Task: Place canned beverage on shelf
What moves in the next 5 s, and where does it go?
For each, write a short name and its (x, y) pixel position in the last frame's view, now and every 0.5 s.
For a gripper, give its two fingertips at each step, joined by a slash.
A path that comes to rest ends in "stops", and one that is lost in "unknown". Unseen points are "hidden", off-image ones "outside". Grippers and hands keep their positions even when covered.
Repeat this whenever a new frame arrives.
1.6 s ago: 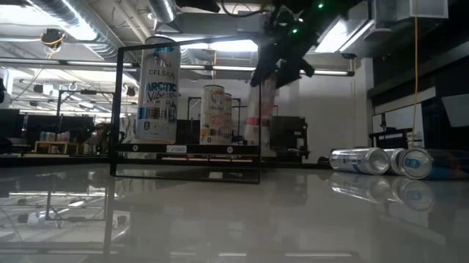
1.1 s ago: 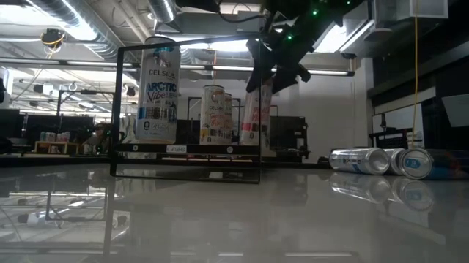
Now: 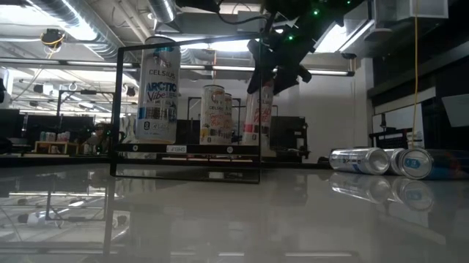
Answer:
robot's left gripper: (219, 11)/outside (219, 11)/outside (219, 11)/outside (219, 11)/outside (219, 11)/outside (207, 38)/(215, 32) (197, 67)/(206, 62) (200, 78)/(209, 74) stops
robot's right gripper: (251, 91)/(265, 96) (251, 91)/(265, 96) (248, 90)/(267, 95) (248, 89)/(268, 95) (257, 63)/(274, 71) (284, 87)/(302, 89) (282, 110)/(301, 109) (267, 119)/(286, 120) (265, 117)/(283, 118) (271, 120)/(290, 119) (289, 119)/(296, 112)

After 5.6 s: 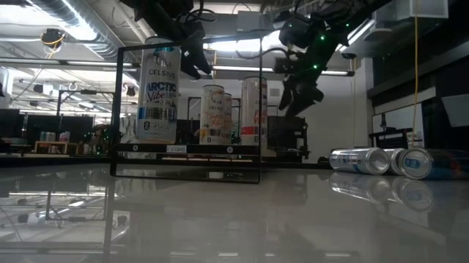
white and pink Celsius Peach Vibe can: (254, 113) (254, 113) (254, 113) (254, 113) (254, 113) (254, 113) (254, 113) (254, 113) (252, 114) (242, 115) (242, 115)
robot's right gripper: (284, 118)/(279, 109) (274, 112)/(270, 102) (268, 109)/(264, 99) (260, 119)/(257, 108) (261, 117)/(259, 104) (284, 118)/(277, 106) (292, 110)/(287, 103) (300, 106)/(286, 107) (279, 126)/(266, 122) (260, 120)/(254, 116) (271, 125)/(262, 120)

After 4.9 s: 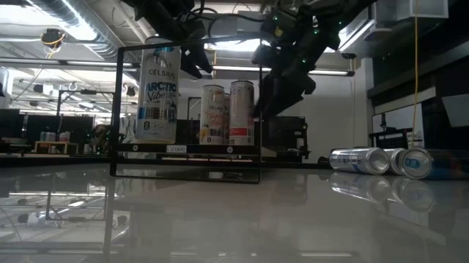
robot's left gripper: (202, 77)/(210, 72) (222, 58)/(226, 50) (228, 63)/(233, 60) (229, 83)/(235, 86) (227, 82)/(234, 87) (221, 81)/(229, 87) (219, 80)/(227, 87) (218, 78)/(226, 87) (216, 77)/(224, 86) (215, 68)/(223, 77) (194, 48)/(202, 51)
robot's right gripper: (264, 121)/(256, 118) (278, 104)/(271, 99) (264, 94)/(263, 90) (257, 88)/(257, 84) (254, 98)/(254, 93) (253, 96)/(252, 92) (253, 96)/(252, 92) (253, 96)/(252, 92) (252, 92)/(252, 88) (266, 84)/(262, 83) (292, 56)/(279, 59)

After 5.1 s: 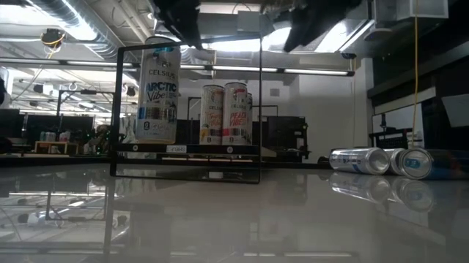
white and pink Celsius Peach Vibe can: hidden hidden hidden hidden hidden hidden hidden (404, 108) (308, 87) (286, 91) (273, 103)
robot's left gripper: (193, 45)/(201, 48) (201, 32)/(211, 31) (203, 27)/(214, 22) (203, 24)/(214, 18) (203, 25)/(215, 17) (203, 25)/(215, 17) (203, 24)/(215, 17) (203, 24)/(215, 17) (206, 24)/(213, 19) (205, 38)/(213, 34) (205, 45)/(213, 41)
robot's right gripper: (304, 43)/(289, 51) outside/(369, 8) outside outside outside outside outside (405, 81)/(383, 86) (311, 67)/(308, 73) (288, 73)/(290, 78) (272, 89)/(273, 92)

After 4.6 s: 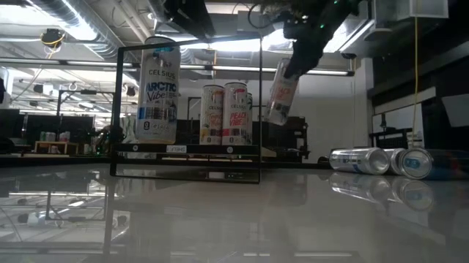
white and pink Celsius Peach Vibe can: (282, 92) (271, 105) (269, 111) (269, 115) (268, 121) stops
robot's right gripper: (284, 77)/(286, 81) (271, 93)/(272, 95) (273, 100)/(274, 102) (272, 100)/(273, 103) (270, 106)/(271, 108) stops

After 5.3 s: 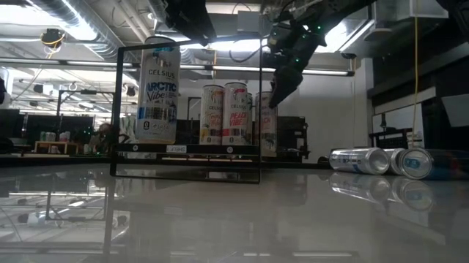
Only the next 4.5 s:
robot's right gripper: (270, 107)/(267, 107) (266, 103)/(262, 103) (265, 103)/(262, 104) (266, 103)/(261, 103) (266, 102)/(258, 102) (266, 96)/(260, 96) (286, 69)/(279, 72) (315, 51)/(307, 61) (337, 81)/(340, 82) (361, 120)/(373, 118)

